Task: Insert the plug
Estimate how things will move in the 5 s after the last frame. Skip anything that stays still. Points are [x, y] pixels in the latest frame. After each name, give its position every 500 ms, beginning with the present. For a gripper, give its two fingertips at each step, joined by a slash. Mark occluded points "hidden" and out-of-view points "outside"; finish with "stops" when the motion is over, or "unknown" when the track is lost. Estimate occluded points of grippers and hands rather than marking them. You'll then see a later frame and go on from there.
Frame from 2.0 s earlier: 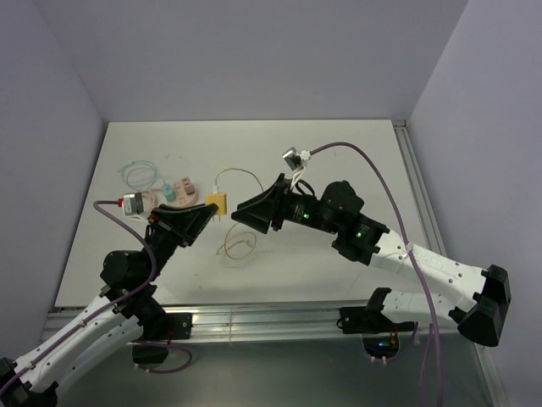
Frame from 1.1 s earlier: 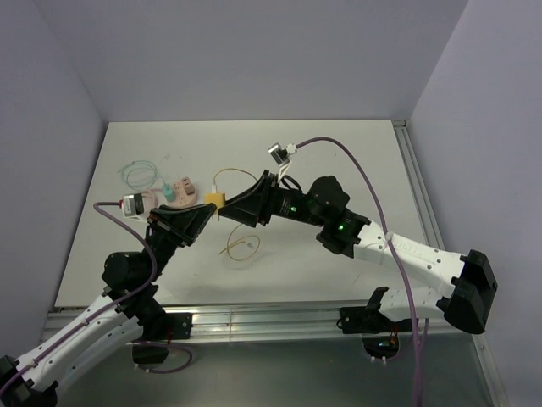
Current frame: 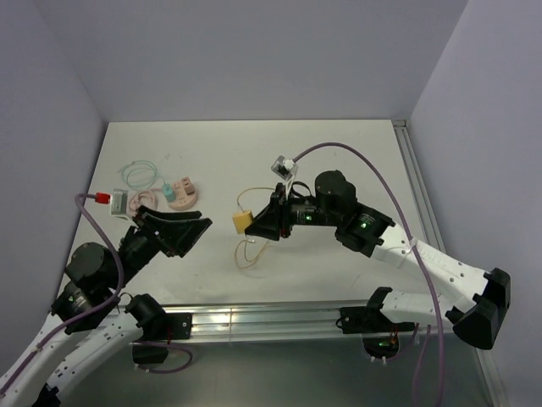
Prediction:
yellow charger plug with cable: [243, 222] [263, 252] [259, 257] [255, 262] [252, 264] [250, 265] [249, 265] [238, 233] [203, 198] hidden hidden
robot's left gripper: [200, 212]/[211, 218] [239, 229]/[252, 243] [249, 243]/[253, 260] [250, 250]/[253, 265] [248, 256]/[249, 268] [248, 258]/[249, 268] [248, 261]/[249, 268] [236, 227]/[241, 233] [198, 195]/[204, 202] [182, 194]/[186, 202] [176, 196]/[179, 203]
robot's right gripper: [245, 229]/[248, 224] [268, 261]/[269, 253] [267, 272]/[266, 264] [259, 270]/[259, 263] [258, 272]/[257, 264] [254, 271]/[254, 263] [254, 273]/[254, 265] [263, 258]/[272, 230] [273, 263]/[286, 240] [273, 269]/[286, 248] [273, 269]/[285, 249]

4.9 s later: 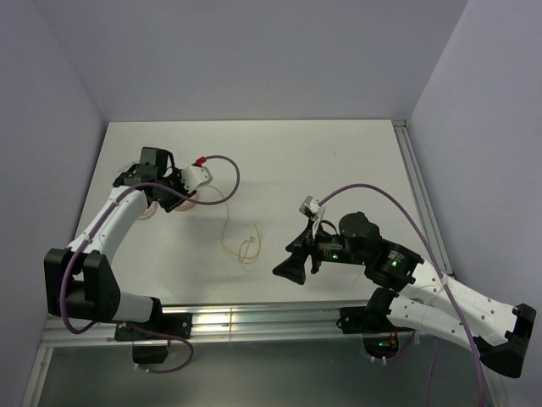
robot's left gripper: [176, 197]/[180, 204] [179, 193]/[183, 200] [181, 192]/[184, 199] [179, 192]/[182, 199] [179, 192]/[182, 199] [180, 192]/[183, 199] [180, 189]/[184, 196] stops

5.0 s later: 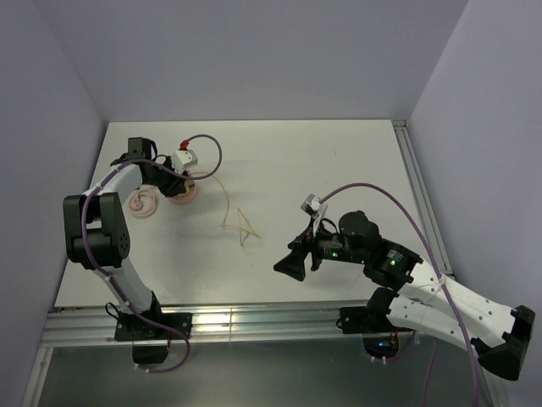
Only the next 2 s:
robot's left gripper: [183, 187]/[186, 193] [172, 181]/[185, 202] [161, 136]/[184, 162] [175, 154]/[197, 164] [189, 197]/[202, 202]
robot's right gripper: [274, 265]/[287, 246] [274, 265]/[287, 246] [272, 265]/[286, 247] [274, 251]/[295, 241] [281, 262]/[300, 256]

